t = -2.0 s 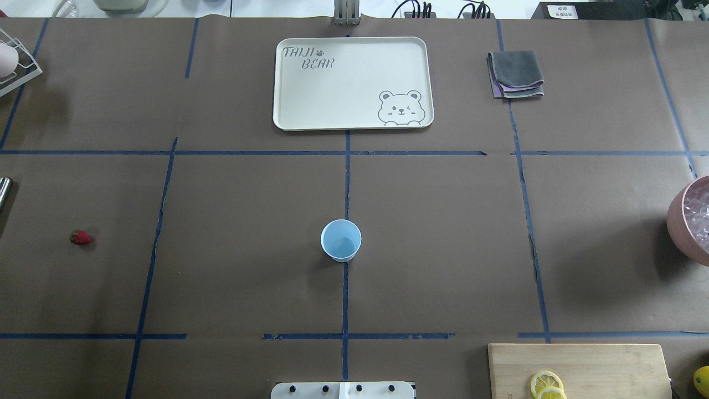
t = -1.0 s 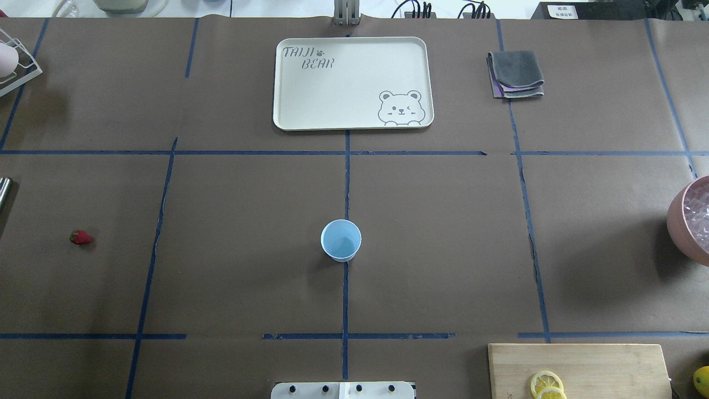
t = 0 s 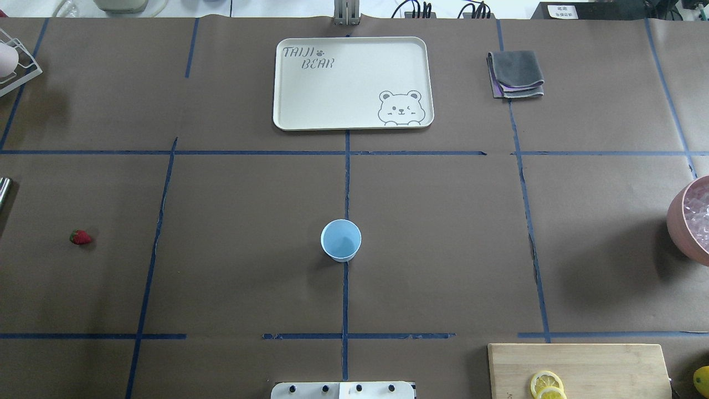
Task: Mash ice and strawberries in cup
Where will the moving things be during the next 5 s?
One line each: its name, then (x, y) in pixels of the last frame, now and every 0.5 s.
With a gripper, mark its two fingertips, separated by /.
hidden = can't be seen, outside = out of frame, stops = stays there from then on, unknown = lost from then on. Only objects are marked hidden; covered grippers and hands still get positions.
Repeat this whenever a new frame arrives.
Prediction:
clear ice cube: hidden hidden (485, 181) (394, 219) (350, 238) (340, 239) (343, 242) stops
robot's right gripper: outside (633, 161)/(645, 159) (471, 180)/(483, 179) (378, 223)/(391, 222) (348, 237)/(362, 235) (338, 234)/(351, 233) (331, 233)/(346, 231) (319, 233)/(359, 228) (355, 198)/(403, 195) (464, 174)/(515, 165) (573, 168)/(623, 149)

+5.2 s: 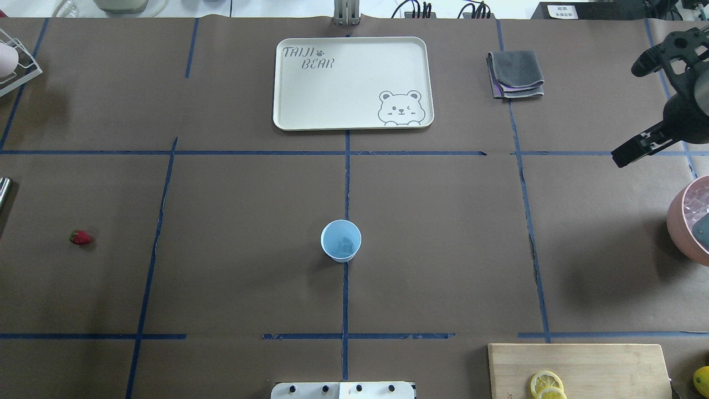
robot's right gripper: (618, 162)/(666, 138) (686, 154)/outside outside outside outside outside outside outside stops

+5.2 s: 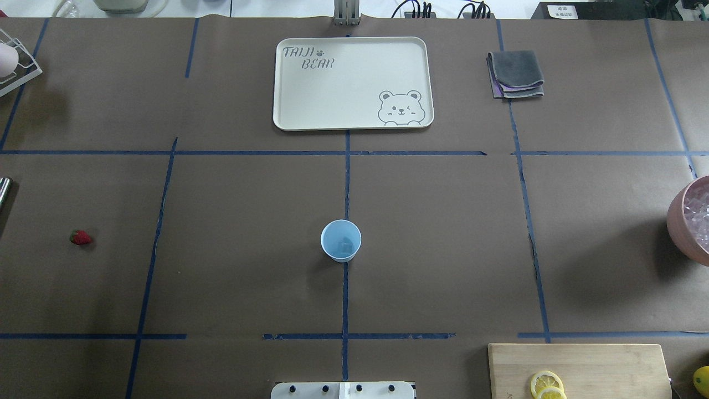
clear ice cube: hidden hidden hidden hidden hidden (513, 172) (398, 220) (336, 246) (326, 244) (330, 243) (335, 246)
robot's right gripper: outside outside outside outside (667, 159)/(674, 152) (517, 170)/(526, 165) (397, 224)/(408, 220) (346, 243)/(357, 239) (328, 241)/(338, 237) (331, 240)/(341, 236) (330, 241)/(349, 235)

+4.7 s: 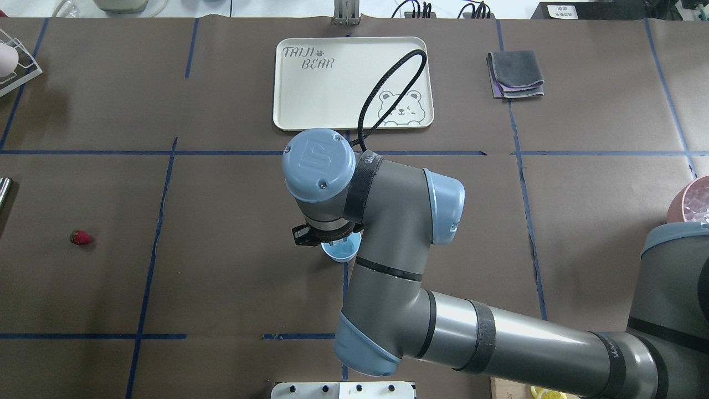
robot's right gripper: (332, 240)/(342, 236) (326, 242)/(353, 233) (335, 228)/(382, 216) (453, 197)/(503, 191) (558, 187)/(607, 186) (663, 192)/(708, 189) (706, 196)/outside outside outside (703, 208)/outside (704, 210)/outside

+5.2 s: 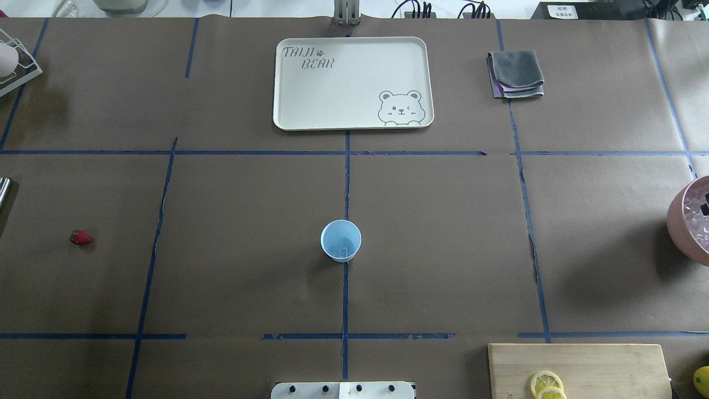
clear ice cube: hidden hidden hidden hidden hidden hidden hidden (514, 166) (398, 211) (342, 237) (342, 243)
robot's right gripper: (704, 211)/outside (704, 212)/outside (704, 213)/outside (705, 213)/outside outside outside (647, 154)/(658, 152) (498, 165)/(509, 163) (390, 210)/(401, 209) (345, 235)/(357, 234) (338, 238)/(349, 237)

